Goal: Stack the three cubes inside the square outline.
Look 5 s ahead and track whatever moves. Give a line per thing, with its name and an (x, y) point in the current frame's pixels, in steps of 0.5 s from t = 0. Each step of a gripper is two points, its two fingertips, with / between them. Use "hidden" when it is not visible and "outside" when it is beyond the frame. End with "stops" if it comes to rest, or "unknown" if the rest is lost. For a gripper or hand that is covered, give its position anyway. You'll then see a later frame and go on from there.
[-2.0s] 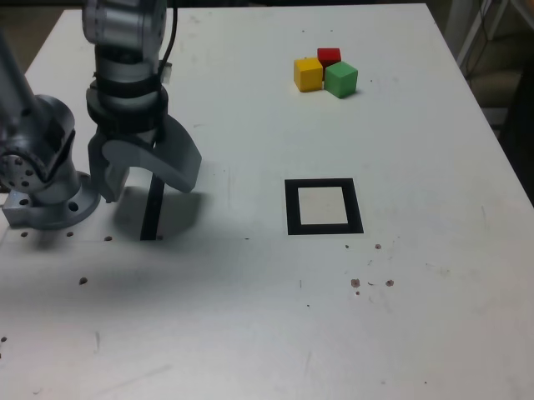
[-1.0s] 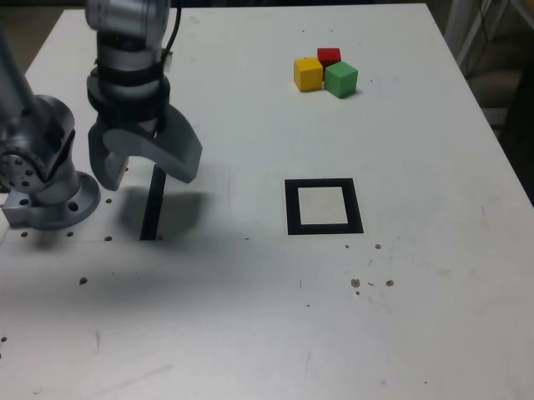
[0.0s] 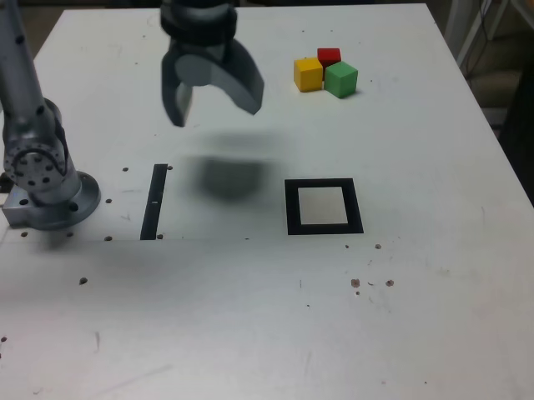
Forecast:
red cube: (329, 62) (329, 62) (329, 62) (329, 62) (329, 62) (328, 62) (326, 62) (323, 60) (320, 51) (315, 34) (310, 45)
gripper: (255, 132)/(186, 119) (291, 105)/(226, 93) (324, 76)/(263, 66) (345, 56)/(288, 50) (363, 45)/(309, 42) (360, 63)/(312, 59) (337, 66)/(315, 64) (333, 68)/(314, 66) (332, 56)/(313, 54) (328, 37)/(308, 35) (325, 48)/(302, 46)

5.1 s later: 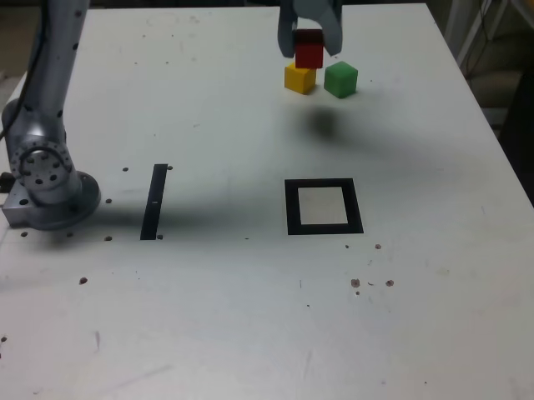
red cube: (309, 49) (295, 85) (297, 123) (304, 163) (310, 186) (318, 193) (320, 202) stops
gripper: (325, 54)/(301, 51) (313, 90)/(288, 86) (315, 128)/(289, 124) (322, 168)/(295, 163) (326, 191)/(301, 186) (371, 202)/(303, 189) (374, 201)/(304, 188) (353, 145)/(285, 137) (337, 92)/(273, 90) (336, 57)/(277, 59) (343, 54)/(289, 56)

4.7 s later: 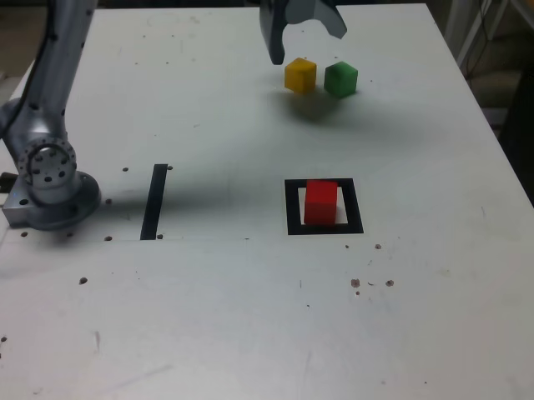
yellow cube: (300, 76) (300, 76) (300, 76) (300, 76) (300, 76) (300, 76) (298, 76) (299, 70) (305, 67) (312, 80) (313, 110)
gripper: (338, 53)/(281, 55) (347, 46)/(294, 52) (323, 60)/(282, 69) (320, 69)/(281, 77) (317, 79)/(283, 86) (304, 84)/(285, 88) (298, 84)/(286, 87) (299, 80)/(285, 82) (311, 71)/(294, 72) (322, 89)/(301, 88) (324, 119)/(300, 115)

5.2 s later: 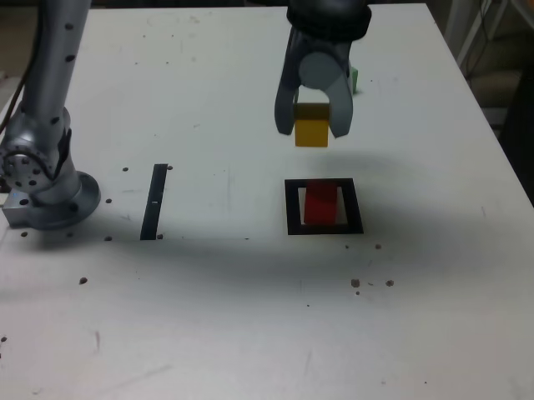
yellow cube: (311, 125) (316, 147) (320, 168) (322, 174) (321, 178) stops
gripper: (323, 136)/(298, 131) (327, 163)/(302, 157) (332, 178)/(307, 172) (337, 185)/(312, 178) (369, 197)/(299, 179) (366, 161)/(295, 148) (366, 100)/(300, 96) (371, 75)/(313, 78) (367, 75)/(317, 81) (367, 83)/(325, 90) (341, 90)/(327, 92)

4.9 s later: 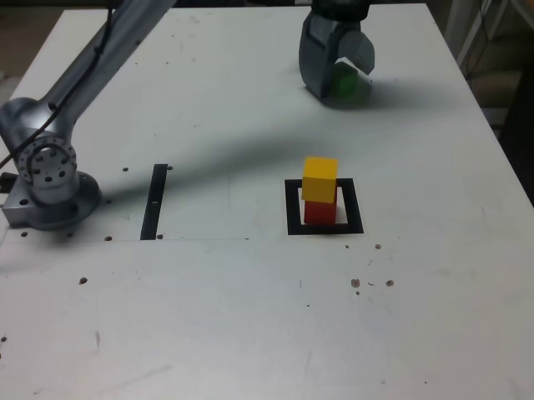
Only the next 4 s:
green cube: (340, 80) (340, 80) (335, 79) (325, 69) (308, 85) (300, 107) (307, 135) (316, 150) (321, 155)
gripper: (339, 90)/(325, 93) (341, 90)/(327, 92) (339, 85)/(324, 87) (328, 77)/(308, 77) (313, 90)/(290, 88) (314, 124)/(289, 121) (321, 150)/(296, 146) (330, 166)/(305, 162) (381, 175)/(303, 161)

